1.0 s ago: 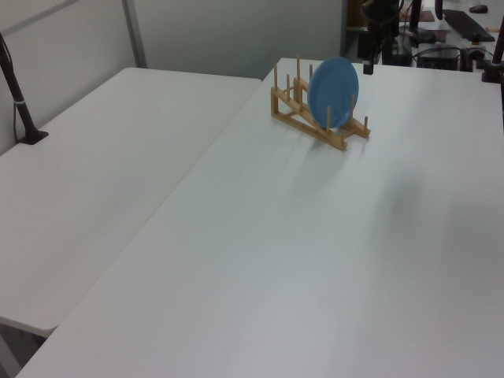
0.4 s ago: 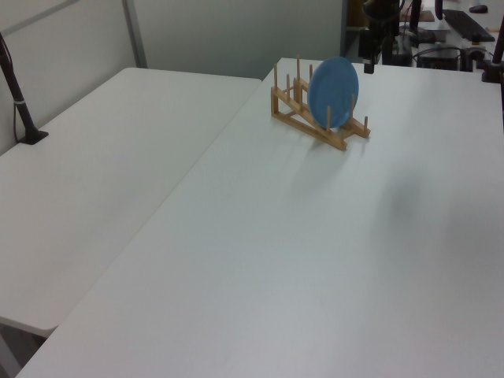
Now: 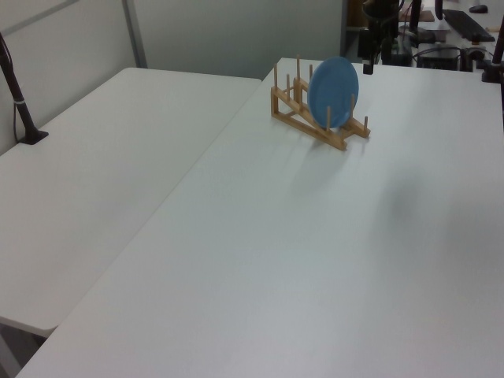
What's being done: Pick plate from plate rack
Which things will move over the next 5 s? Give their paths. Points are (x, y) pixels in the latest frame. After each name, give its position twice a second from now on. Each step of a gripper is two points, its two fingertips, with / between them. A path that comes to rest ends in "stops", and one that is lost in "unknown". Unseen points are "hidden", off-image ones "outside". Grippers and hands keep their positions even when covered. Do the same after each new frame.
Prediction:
blue plate: (333, 92) (333, 92) (333, 92) (333, 92) (333, 92) (333, 91) (332, 88) (330, 72) (318, 60) (282, 86) (306, 162)
gripper: (385, 61)/(368, 74) (370, 51)/(357, 64) (355, 30)/(355, 45) (338, 30)/(338, 49) (331, 45)/(334, 63) (331, 50)/(334, 63) (332, 56)/(333, 60) (334, 40)/(334, 42) (330, 27)/(330, 29) (302, 53)/(301, 54) (328, 139)/(327, 139)

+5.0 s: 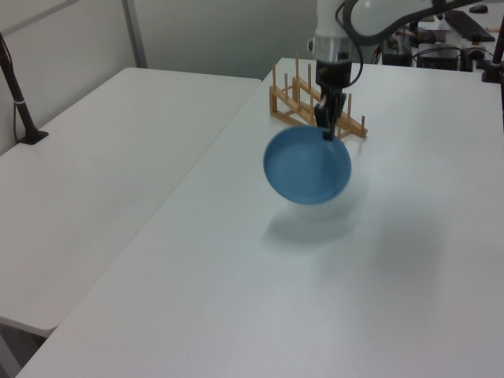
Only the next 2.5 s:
blue plate: (307, 165) (368, 182) (373, 196) stops
gripper: (329, 140)/(328, 141) (374, 155)/(374, 155) (377, 178)/(377, 180) (377, 162)/(373, 173) (369, 103)/(361, 119) (388, 73)/(380, 93)

